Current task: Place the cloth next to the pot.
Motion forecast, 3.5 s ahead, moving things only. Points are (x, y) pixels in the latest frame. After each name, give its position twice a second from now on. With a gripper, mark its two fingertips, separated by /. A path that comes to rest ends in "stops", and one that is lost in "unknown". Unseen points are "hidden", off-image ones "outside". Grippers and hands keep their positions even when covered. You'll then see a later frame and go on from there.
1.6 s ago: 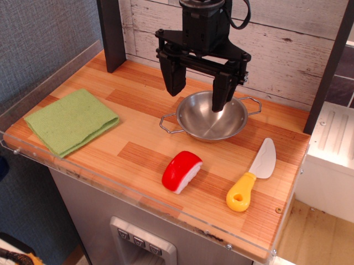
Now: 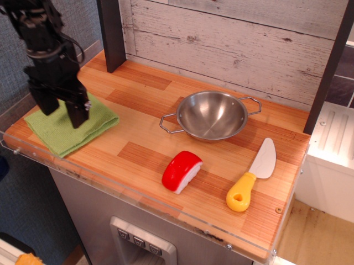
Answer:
green folded cloth: (71, 121) (77, 120) (107, 111) (137, 102) (154, 97) stops
black robot gripper: (50, 114)/(76, 127) (60, 113)/(85, 126) (90, 106)/(117, 117) (119, 100)/(148, 108) (138, 87)/(169, 94) (139, 65)/(173, 71) (140, 43)/(178, 49) (146, 50)/(182, 59)

